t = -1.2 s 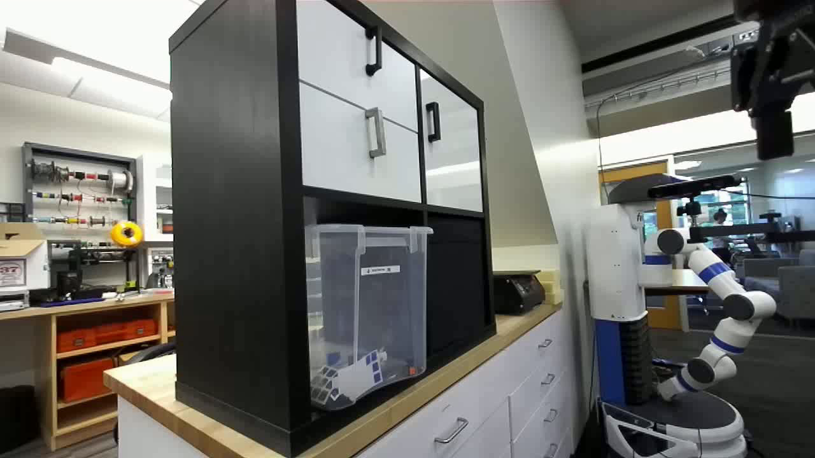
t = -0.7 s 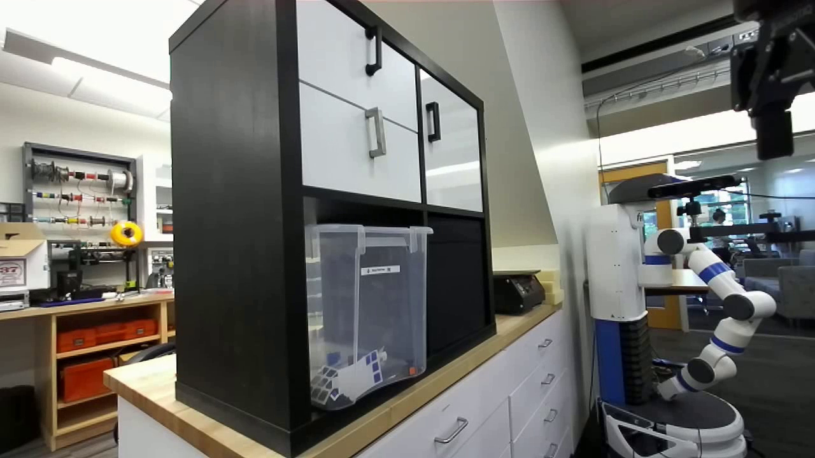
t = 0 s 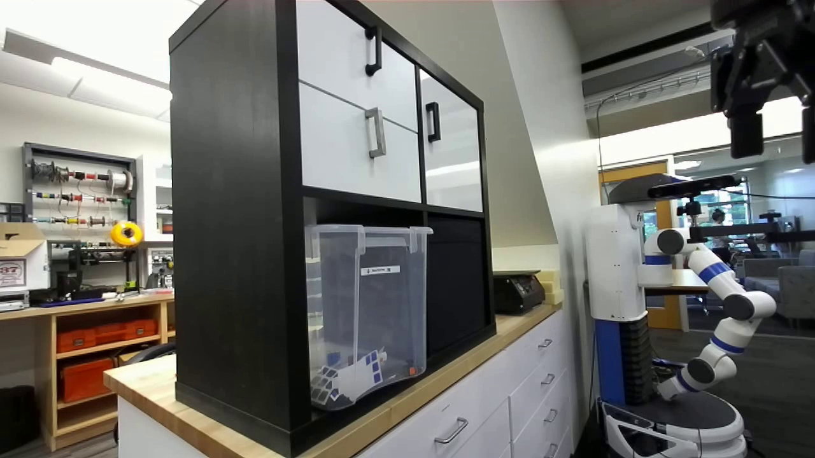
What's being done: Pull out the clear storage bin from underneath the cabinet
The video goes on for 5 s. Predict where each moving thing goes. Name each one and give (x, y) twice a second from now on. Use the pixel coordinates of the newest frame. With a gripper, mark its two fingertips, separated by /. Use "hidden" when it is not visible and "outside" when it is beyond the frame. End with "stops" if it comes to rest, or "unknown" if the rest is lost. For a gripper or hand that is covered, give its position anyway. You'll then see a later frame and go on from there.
gripper: (747, 155)/outside (647, 182)/(677, 194) (560, 214)/(572, 232) (508, 224)/(512, 241) (491, 219)/(492, 234) (490, 222)/(491, 237) (461, 230)/(462, 252) (445, 227)/(443, 249) (426, 214)/(423, 235) (412, 225)/(417, 248) (411, 238)/(418, 253)

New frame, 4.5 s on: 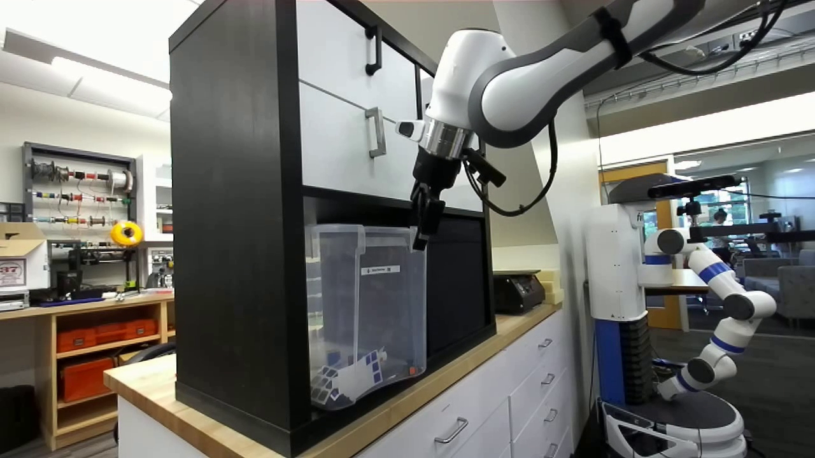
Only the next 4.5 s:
clear plastic storage bin: (337, 310) (337, 310) (337, 310) (347, 312) (358, 314) (369, 315) (382, 318) (388, 318) stops
gripper: (411, 226)/(417, 248) (411, 238)/(417, 253) (410, 243)/(416, 253) (417, 240)/(425, 248) (435, 237)/(444, 245) (448, 246)/(457, 253) (471, 240)/(482, 246) (471, 222)/(494, 233) (463, 191)/(487, 203) (477, 167)/(490, 173)

